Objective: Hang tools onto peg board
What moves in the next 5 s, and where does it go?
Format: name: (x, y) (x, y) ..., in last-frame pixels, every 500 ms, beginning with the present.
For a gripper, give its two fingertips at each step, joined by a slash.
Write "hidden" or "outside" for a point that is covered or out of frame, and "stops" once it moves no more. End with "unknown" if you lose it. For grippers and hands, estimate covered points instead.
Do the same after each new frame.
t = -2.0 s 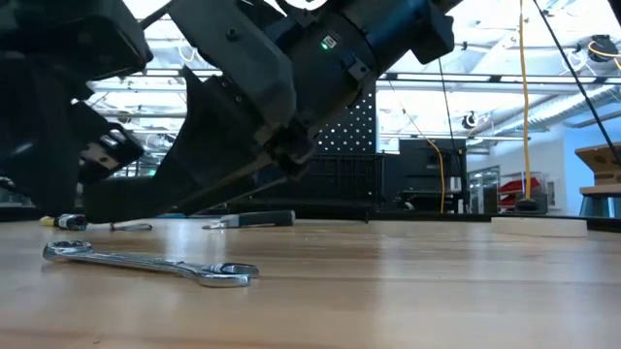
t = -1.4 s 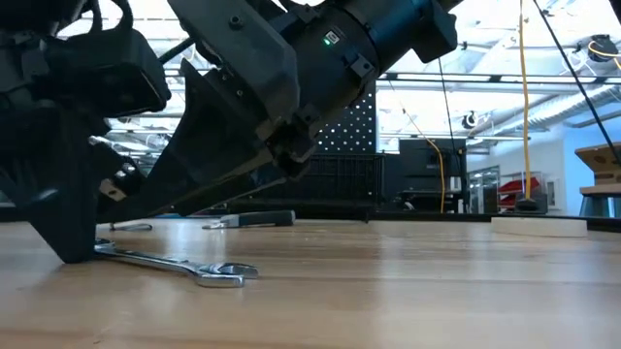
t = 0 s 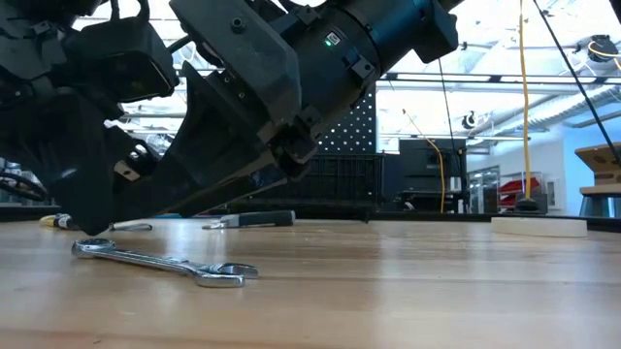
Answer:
small silver wrench: (165, 263) (179, 243) (213, 240) (225, 236) (246, 234) (307, 215) (359, 154) (366, 86) (374, 18) (368, 20) (367, 20)
robot's left gripper: (99, 229)/(98, 229) (101, 269)/(100, 269) (127, 268)/(126, 268) (133, 269)/(133, 268) (152, 260)/(151, 260) (161, 165)/(156, 161) outside outside (331, 2)/outside (338, 6)/outside (344, 13)/outside
robot's right gripper: (149, 204)/(182, 209) (148, 204)/(182, 211) (208, 251)/(232, 246) (255, 278)/(266, 271) (279, 287)/(280, 285) (326, 241)/(326, 239) (368, 142)/(369, 143) (367, 30)/(369, 32) (363, 19)/(365, 21) (357, 25)/(359, 27) (354, 20)/(356, 22)

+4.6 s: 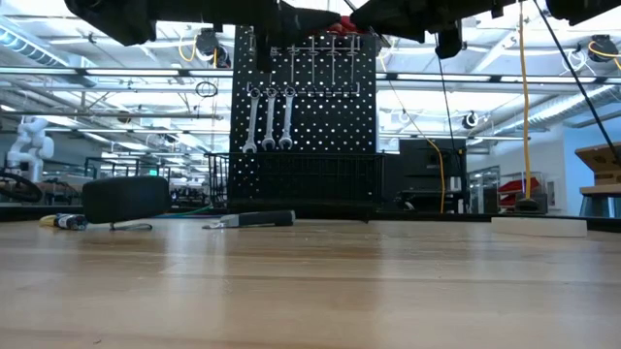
small silver wrench: (367, 20) (367, 20) (365, 20) (359, 21) (352, 16) (346, 10) (344, 8) (340, 15) (325, 50) (309, 85) (302, 106)
robot's left gripper: (340, 13)/outside (348, 18)/outside (357, 30)/(368, 7) (363, 20)/(365, 17) (350, 20)/(351, 18) outside outside outside (271, 93)/(273, 89) (250, 46)/(252, 40) (252, 30)/(252, 23)
robot's right gripper: (355, 22)/(357, 24) (353, 19)/(355, 21) (353, 23)/(355, 25) (352, 22)/(356, 26) outside (341, 7)/(343, 29) (337, 19)/(339, 36) (337, 22)/(337, 23) (322, 55)/(323, 56) (305, 102)/(305, 103) (294, 118)/(295, 119)

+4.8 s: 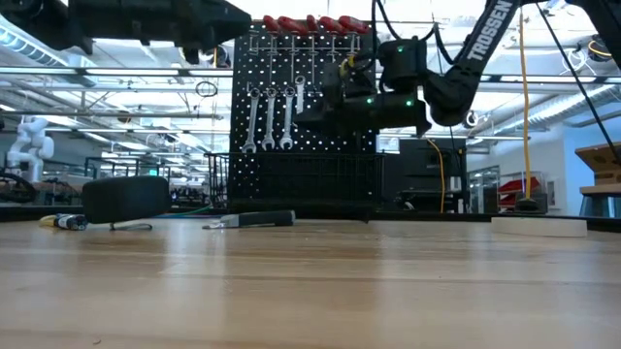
small silver wrench: (300, 106) (305, 108) (308, 116) (310, 118) (306, 120) (307, 120) (310, 120) stops
robot's left gripper: (251, 27)/(252, 20) (252, 31)/(252, 24) (252, 31)/(252, 24) (252, 32)/(252, 24) (253, 34)/(252, 26) (224, 49)/(217, 36) outside outside outside outside outside
robot's right gripper: (293, 118)/(293, 118) (298, 119)/(298, 120) (301, 129)/(302, 130) (302, 153)/(313, 161) (302, 111)/(311, 118) (335, 78)/(334, 95) (344, 49)/(338, 73) (346, 44)/(339, 69) (346, 45)/(340, 70) (346, 45)/(340, 70) (333, 40)/(314, 65)

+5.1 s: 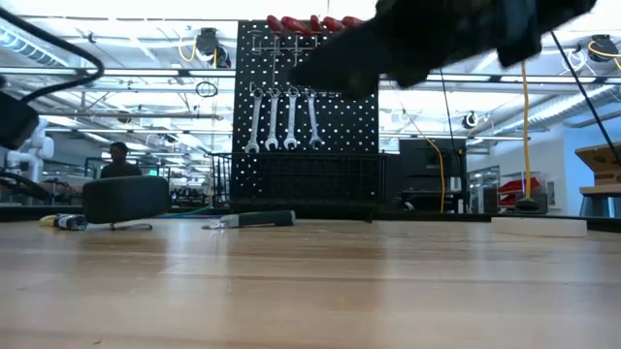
silver combination wrench: hidden hidden (14, 244) (23, 244) (29, 243) (29, 243) (31, 243) (33, 243) (35, 240) (37, 236) (37, 236)
robot's left gripper: outside outside (66, 226)/(63, 219) (19, 227)/(11, 219) outside outside outside outside outside outside outside/(3, 194)
robot's right gripper: (312, 56)/(293, 74) (147, 116)/(160, 126) (55, 142)/(82, 148) (97, 170)/(111, 167) (90, 144)/(91, 144) (74, 195)/(74, 195) (87, 220)/(87, 220) (84, 211)/(84, 211) (96, 223)/(96, 223) (109, 233)/(109, 233) (115, 240)/(115, 240)

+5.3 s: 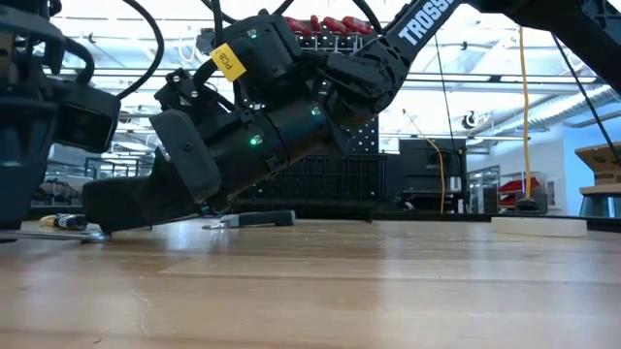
silver combination wrench: (37, 236) (38, 236) (39, 237) (43, 238) (19, 247) (19, 248) (19, 248) (20, 247) (22, 245) stops
robot's left gripper: (6, 239)/(10, 221) (24, 268)/(31, 252) (12, 276)/(20, 260) outside outside outside outside outside outside outside outside
robot's right gripper: (115, 241)/(115, 241) (115, 242)/(115, 242) (126, 252)/(126, 252) (137, 275)/(137, 275) (133, 298)/(133, 298) (125, 245)/(125, 245) (80, 191)/(80, 191) (74, 234)/(74, 234) (99, 258)/(99, 258) (103, 261)/(103, 261) (105, 261)/(105, 261)

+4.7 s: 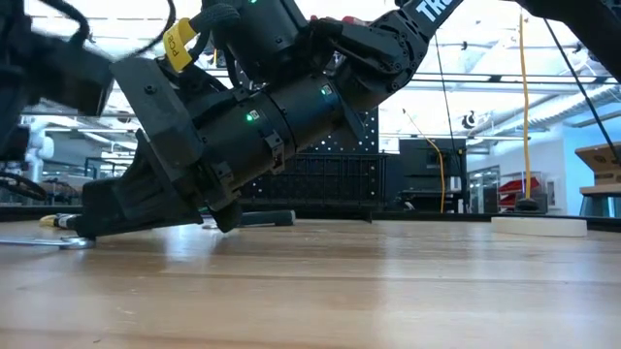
silver combination wrench: (25, 241) (26, 241) (27, 241) (29, 240) (31, 239) (32, 240) (39, 242) (43, 241) (43, 240) (51, 234) (52, 233)
robot's left gripper: outside outside outside (25, 216)/outside (25, 227)/(2, 217) outside outside outside outside (26, 236)/(10, 241) (10, 240)/outside
robot's right gripper: (104, 261)/(104, 261) (106, 262)/(106, 262) (106, 262)/(106, 262) (110, 262)/(110, 262) (114, 265)/(114, 265) (114, 265)/(114, 265) (120, 259)/(120, 259) (116, 257)/(116, 257) (115, 245)/(115, 245) (136, 260)/(136, 260) (136, 260)/(136, 260)

